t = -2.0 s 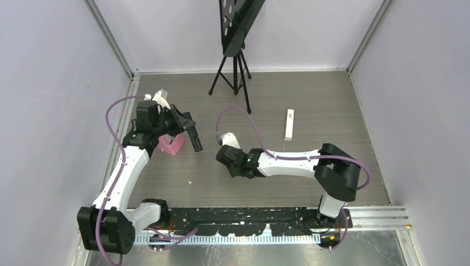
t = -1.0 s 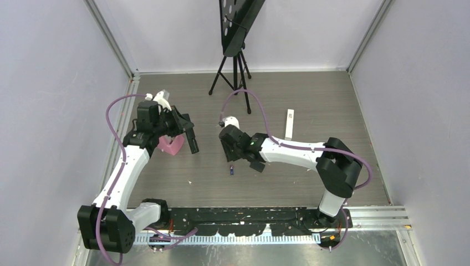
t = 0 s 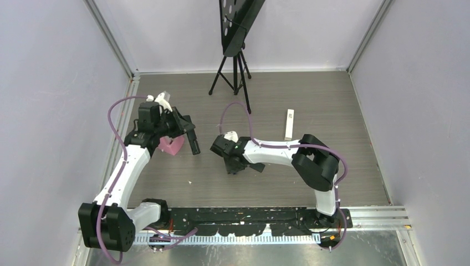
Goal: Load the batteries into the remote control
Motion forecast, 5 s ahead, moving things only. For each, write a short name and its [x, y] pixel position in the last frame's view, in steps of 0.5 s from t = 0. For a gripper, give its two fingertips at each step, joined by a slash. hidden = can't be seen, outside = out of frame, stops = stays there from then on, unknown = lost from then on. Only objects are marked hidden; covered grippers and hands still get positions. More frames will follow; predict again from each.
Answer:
black remote control: [192, 134] [208, 142] [216, 145] [219, 143] [219, 143] [219, 143] [220, 143] [221, 143] [221, 141] [222, 135] [222, 134]
robot's left gripper: [192, 127]/[193, 126] [208, 134]/[209, 133] [221, 136]/[222, 136] [221, 136]/[222, 135] [221, 136]/[222, 135] [222, 136]/[223, 135] [223, 136]/[224, 135] [223, 137]/[224, 136] [224, 130]/[224, 129] [221, 126]/[221, 124] [221, 127]/[221, 125]
robot's right gripper: [232, 171]/[236, 170] [237, 167]/[238, 167] [226, 159]/[227, 158] [226, 160]/[227, 160] [226, 159]/[227, 159] [224, 158]/[225, 158] [222, 158]/[228, 157] [222, 153]/[233, 154] [230, 143]/[240, 148] [229, 138]/[237, 145] [227, 137]/[235, 142]

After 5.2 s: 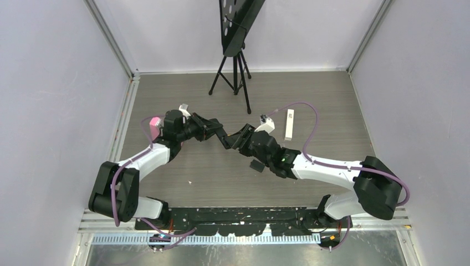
black remote control: [222, 134] [222, 133] [222, 132] [222, 131] [223, 127] [224, 125] [224, 123] [224, 123] [224, 124] [224, 127] [223, 130]
blue-purple battery: hidden hidden hidden [229, 139] [229, 133] [228, 130] [228, 127] [228, 128] [228, 130] [228, 137] [226, 143]
robot's left gripper: [221, 127]/[221, 125] [221, 127]/[221, 125] [221, 126]/[222, 124] [222, 124]/[222, 122] [222, 119]/[222, 117] [222, 116]/[222, 114] [222, 115]/[222, 113] [224, 116]/[224, 114] [224, 118]/[225, 116] [227, 120]/[227, 119] [225, 123]/[226, 122]
robot's right gripper: [226, 138]/[234, 142] [225, 139]/[231, 142] [225, 137]/[233, 141] [228, 132]/[236, 139] [229, 131]/[234, 140] [230, 125]/[232, 133] [229, 126]/[230, 130] [229, 127]/[230, 130] [231, 130]/[232, 135] [232, 133]/[238, 141] [229, 139]/[239, 140]

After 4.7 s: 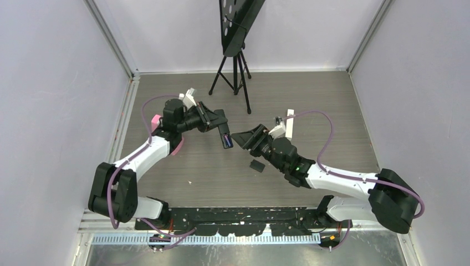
black remote control: [224, 129] [222, 133] [222, 139] [221, 145] [223, 152] [218, 149] [210, 144] [207, 142] [221, 149] [230, 154] [230, 156]
blue-purple battery: [227, 140] [225, 145] [224, 150] [224, 156] [226, 165] [236, 170] hidden hidden hidden hidden hidden
robot's left gripper: [226, 121]/[227, 120] [226, 122]/[227, 121] [225, 126]/[226, 125] [223, 138]/[225, 138] [224, 145]/[226, 145] [217, 141]/[219, 142] [205, 131]/[208, 131] [203, 132]/[206, 132] [221, 141]/[223, 141] [234, 149]/[235, 148] [233, 151]/[235, 150]
robot's right gripper: [232, 135]/[240, 140] [228, 142]/[238, 142] [226, 142]/[232, 141] [225, 151]/[232, 150] [237, 159]/[243, 159] [234, 165]/[241, 166] [234, 173]/[241, 172] [240, 171]/[245, 171] [249, 172]/[249, 172] [234, 168]/[235, 168] [232, 169]/[234, 169]

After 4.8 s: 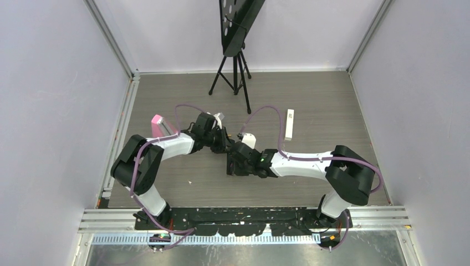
black remote control: [231, 157] [230, 156] [230, 156] [230, 155] [229, 154] [228, 154] [228, 153] [228, 151] [228, 149] stops
robot's right gripper: [233, 170]/[233, 170] [231, 169]/[234, 169] [231, 166]/[237, 168] [233, 164]/[235, 165] [233, 163]/[235, 164] [232, 164]/[232, 165] [232, 164]/[233, 164] [233, 163]/[234, 163] [232, 156]/[233, 156] [232, 154]/[236, 155] [233, 155]/[238, 157]

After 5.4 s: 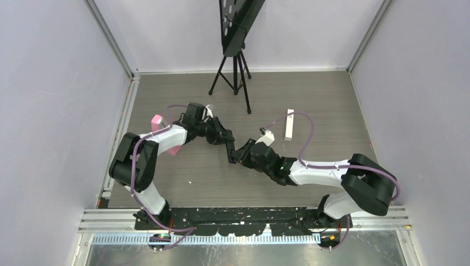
black remote control: [230, 146] [228, 140] [228, 140] [227, 137] [228, 136] [230, 141] [231, 144] [231, 144] [230, 144] [229, 145] [225, 154]
robot's left gripper: [232, 140]/[234, 139] [233, 133]/[234, 132] [232, 133]/[233, 131] [231, 131]/[233, 130] [232, 129]/[233, 127] [235, 135]/[236, 133] [235, 138]/[236, 137] [235, 138]/[236, 137] [235, 137]/[236, 135] [232, 140]/[233, 138] [227, 149]/[229, 148]
robot's right gripper: [233, 154]/[236, 156] [232, 148]/[234, 149] [228, 148]/[232, 150] [227, 147]/[230, 149] [227, 144]/[230, 145] [230, 147]/[239, 148] [229, 152]/[240, 152] [227, 148]/[236, 149] [232, 151]/[238, 152] [232, 151]/[237, 152] [231, 158]/[239, 159]

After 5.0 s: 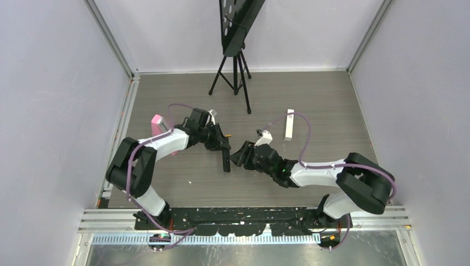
black remote control: [225, 154] [218, 152] [211, 146] [209, 144] [209, 143] [216, 138] [225, 127] [228, 123] [227, 122] [218, 125] [214, 127]
robot's left gripper: [227, 148]/[230, 147] [218, 147]/[220, 146] [213, 139]/[215, 139] [209, 137]/[212, 136] [209, 137]/[211, 136] [215, 132]/[217, 132] [226, 119]/[228, 119] [231, 113]/[232, 113] [231, 113]/[232, 112] [220, 115]/[222, 115] [216, 118]/[218, 118]
robot's right gripper: [230, 157]/[239, 158] [240, 158]/[249, 158] [246, 148]/[254, 141] [241, 144]/[247, 136] [241, 138]/[242, 136] [248, 141]/[248, 141] [239, 131]/[240, 131] [233, 134]/[233, 134] [234, 133]/[235, 133] [252, 127]/[253, 127] [262, 146]/[266, 146]

